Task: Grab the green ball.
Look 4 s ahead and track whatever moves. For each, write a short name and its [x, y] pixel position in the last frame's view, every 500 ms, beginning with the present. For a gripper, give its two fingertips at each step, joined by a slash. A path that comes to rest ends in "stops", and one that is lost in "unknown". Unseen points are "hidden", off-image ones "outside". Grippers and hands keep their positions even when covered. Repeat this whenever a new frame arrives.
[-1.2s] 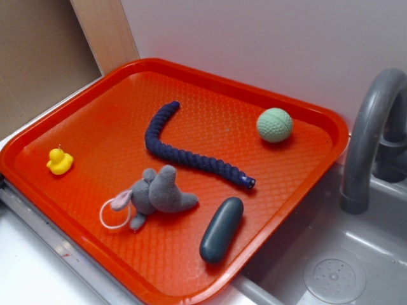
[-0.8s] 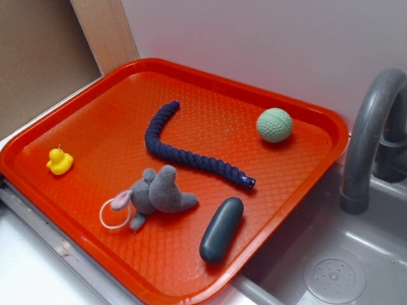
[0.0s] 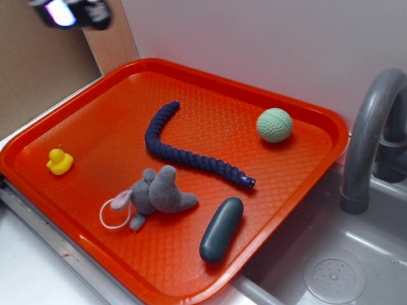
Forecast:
green dimpled ball: [275, 125] [275, 125] [275, 125] [275, 125] [275, 125] [268, 121] [226, 102] [149, 56] [88, 18]
robot's right gripper: [76, 30]/[106, 31] [174, 51]/[214, 54] [225, 85]/[269, 96] [252, 113]/[294, 130] [253, 128]/[295, 147] [260, 133]/[293, 146] [239, 124]/[264, 132] [144, 67]/[167, 70] [63, 18]/[88, 17]

